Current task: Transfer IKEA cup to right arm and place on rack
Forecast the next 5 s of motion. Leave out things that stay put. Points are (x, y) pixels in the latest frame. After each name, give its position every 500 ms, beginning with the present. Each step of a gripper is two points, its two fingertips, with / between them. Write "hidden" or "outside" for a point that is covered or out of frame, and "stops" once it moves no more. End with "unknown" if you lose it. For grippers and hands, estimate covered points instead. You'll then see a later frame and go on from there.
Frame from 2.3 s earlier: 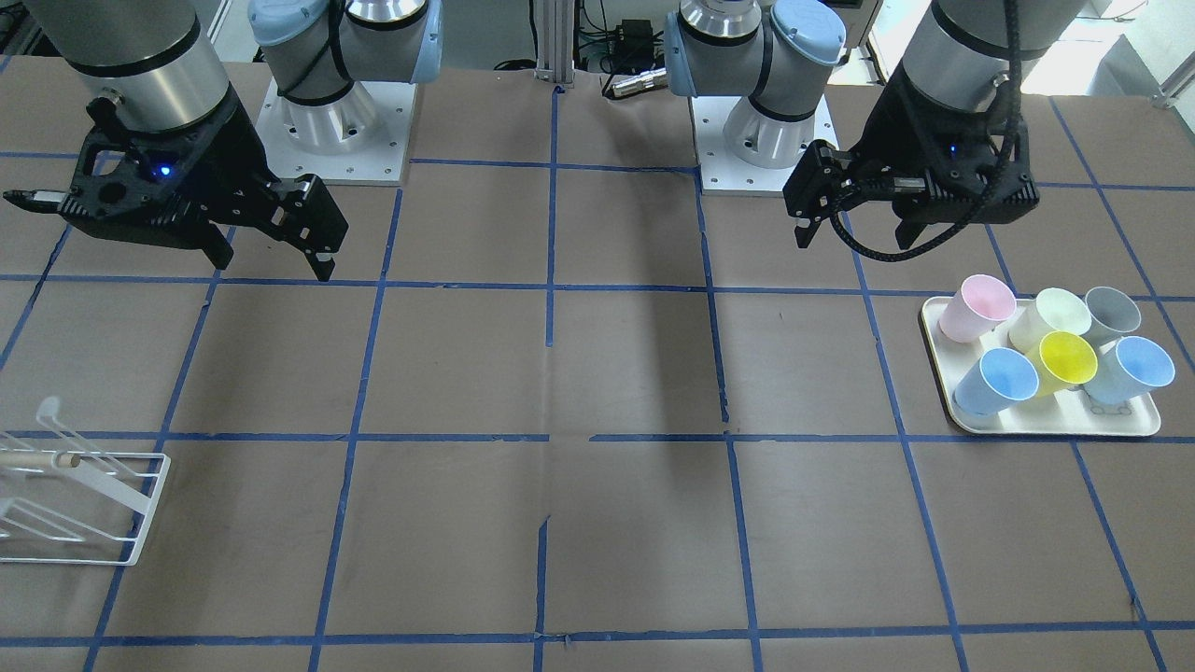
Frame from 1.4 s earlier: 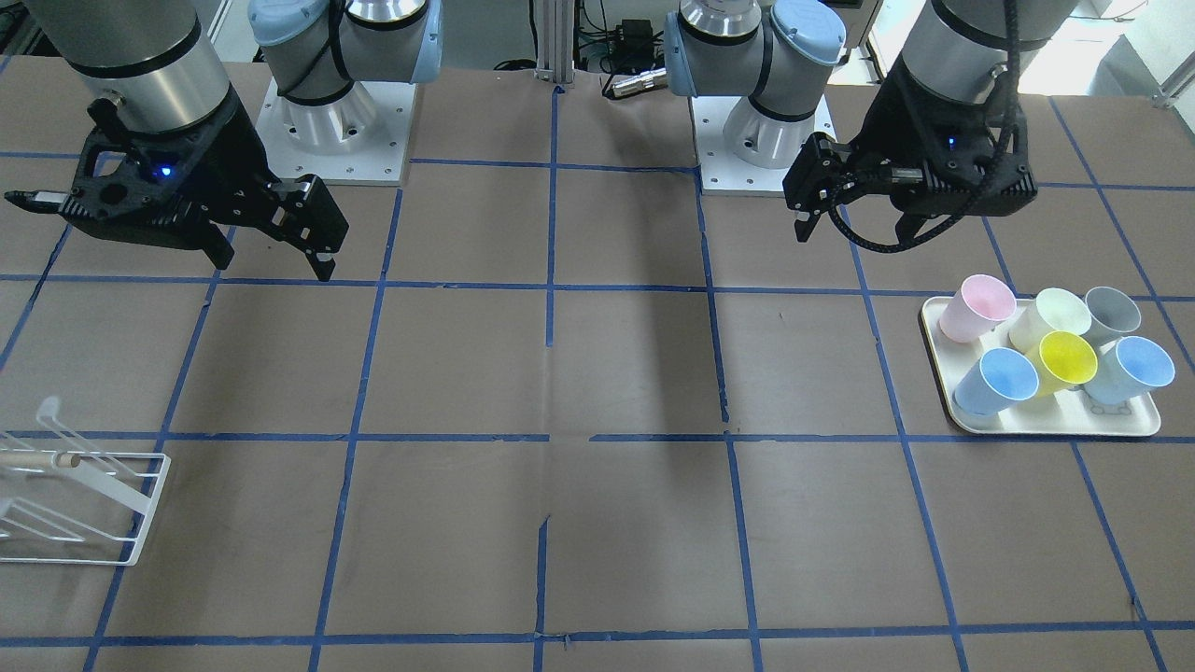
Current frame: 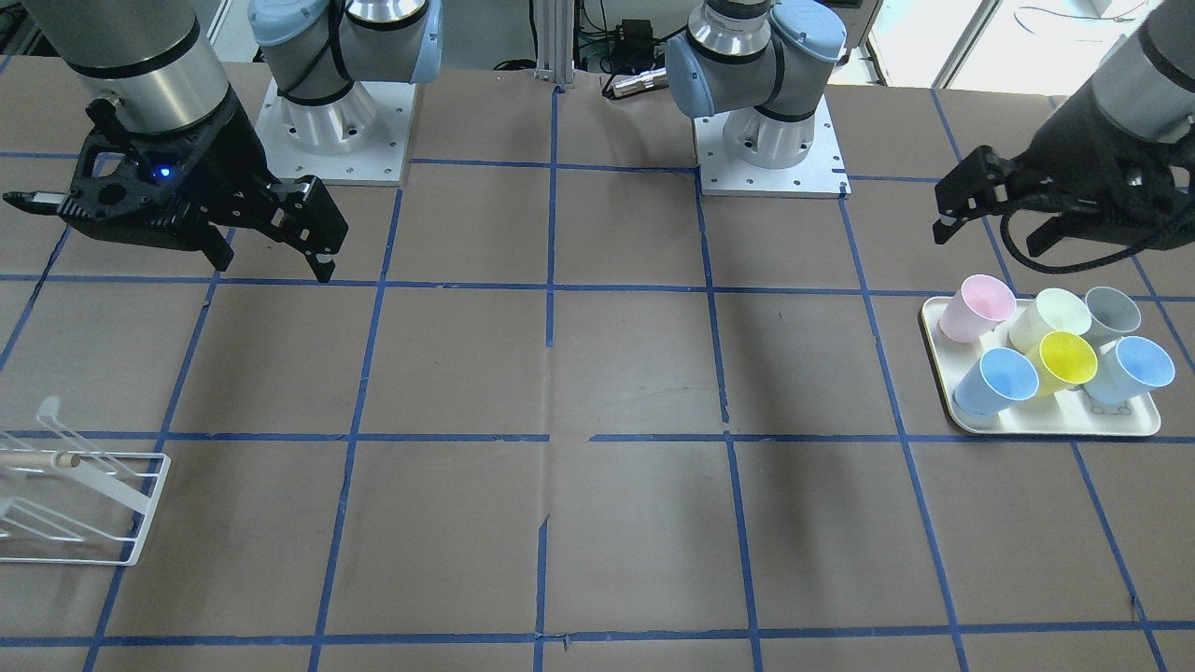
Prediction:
robot's left gripper: (1026, 251)/(940, 238) (1106, 309)/(1027, 281) (1151, 382)/(1083, 341) (1151, 403)/(1090, 360) (1128, 407)/(1071, 364) (1114, 407)/(1061, 365) (1098, 406)/(1063, 377) (1081, 399)/(1065, 385) (1080, 385)/(1079, 383) (1109, 383)/(1107, 382) (1113, 385)/(1111, 383)

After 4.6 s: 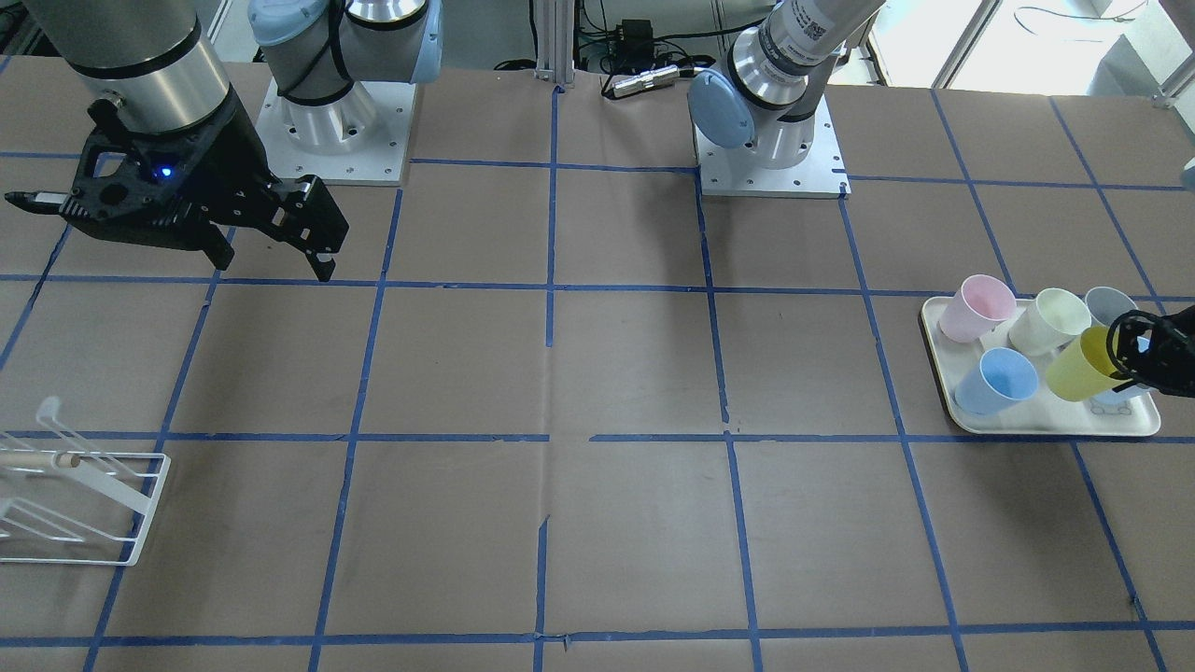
yellow cup: (1081, 366) (1071, 357) (942, 322) (800, 283) (634, 225) (522, 189) (460, 160) (444, 141) (434, 128) (423, 115) (425, 117)
robot's left gripper: (1112, 384)/(1110, 383) (1107, 384)/(1105, 383) (956, 369)/(955, 367) (807, 317)/(807, 315) (636, 263)/(636, 261) (494, 207)/(494, 204) (464, 207)/(464, 204) (439, 178)/(440, 174) (422, 160)/(422, 156) stops
robot's right gripper: (325, 272)/(233, 262) (325, 272)/(233, 262) (309, 275)/(219, 266) (256, 268)/(179, 256) (242, 242)/(196, 231) (266, 206)/(249, 197) (280, 181)/(287, 178) (297, 146)/(317, 165) (346, 109)/(362, 144) (376, 91)/(384, 130) (391, 94)/(395, 131)

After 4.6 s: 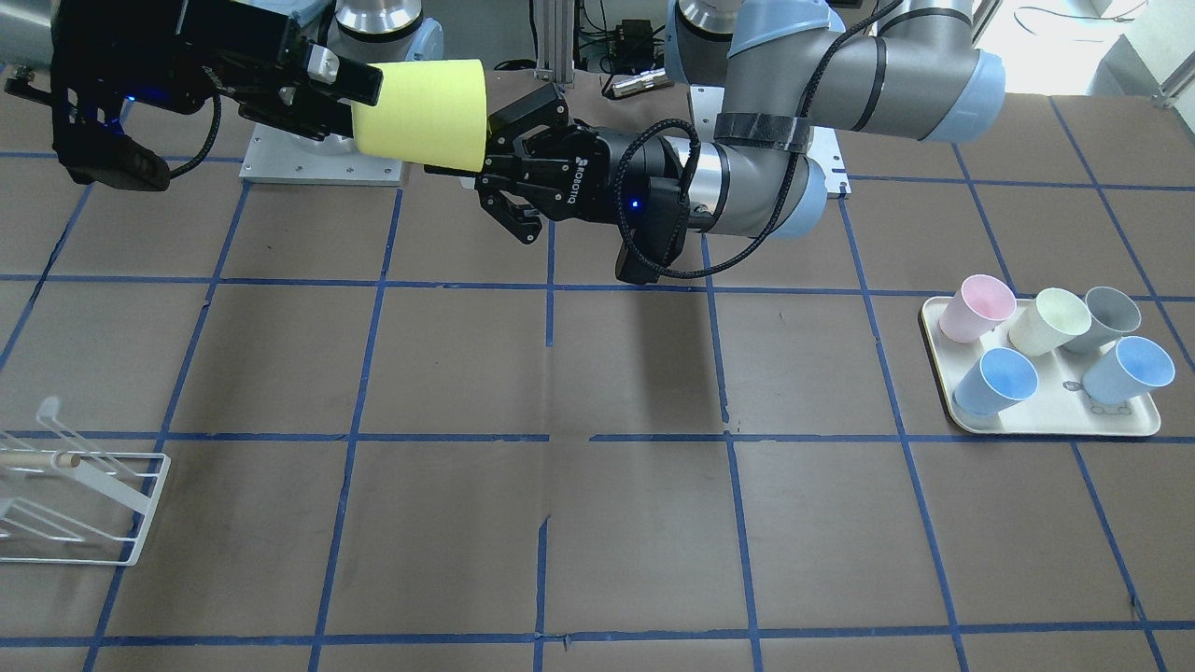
yellow cup: (422, 114) (425, 118) (428, 121) (431, 125) (393, 164) (351, 206) (241, 267) (133, 328) (50, 379) (49, 394) (49, 409)
robot's left gripper: (420, 155)/(420, 152) (420, 157)/(420, 154) (420, 161)/(420, 155) (425, 186)/(433, 112) (455, 206)/(465, 132) (521, 249)/(530, 176) (610, 284)/(608, 220) (694, 320)/(673, 273) (795, 349)/(749, 318) (873, 340)/(799, 314) (864, 290)/(774, 270)
robot's right gripper: (379, 90)/(387, 130) (392, 95)/(396, 131) (402, 105)/(404, 132) (402, 108)/(404, 134) (388, 127)/(386, 152) (332, 188)/(315, 204) (246, 261)/(206, 264) (147, 315)/(89, 309) (63, 365)/outside (38, 386)/outside (60, 398)/outside

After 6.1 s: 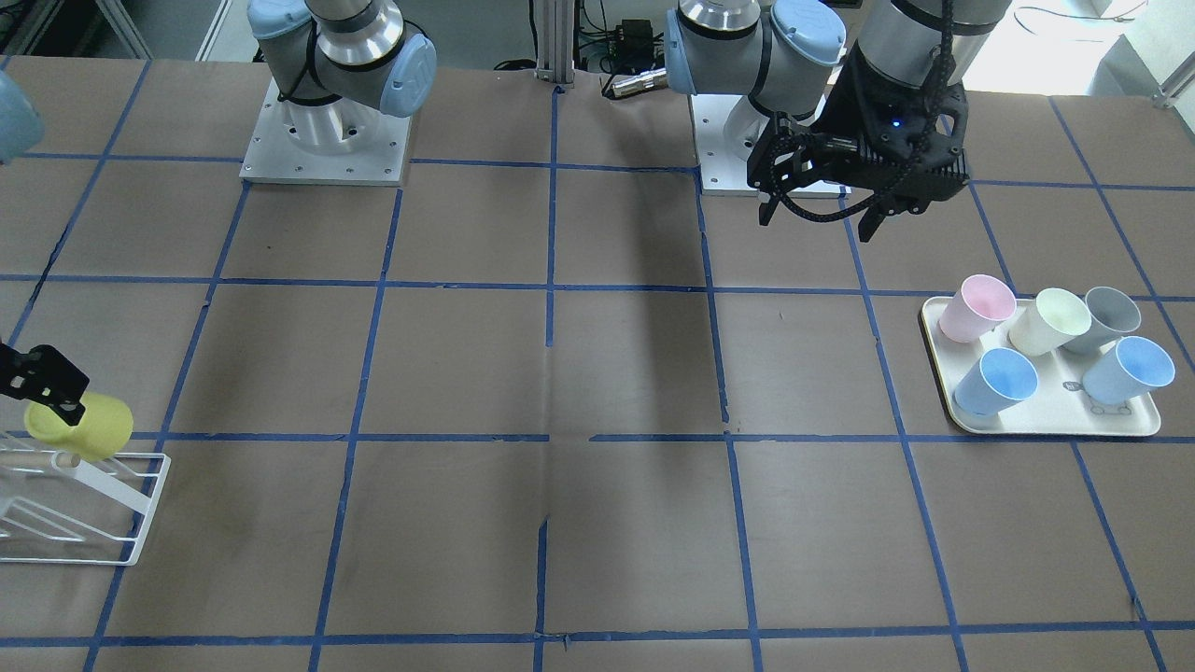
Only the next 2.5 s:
robot's left gripper: (856, 237)/(765, 222) (876, 229)/(785, 217) (892, 222)/(802, 215) stops
robot's right gripper: (77, 417)/outside (43, 372)/outside (37, 261)/outside (103, 219)/outside (261, 227)/(158, 232) (316, 240)/(215, 242)

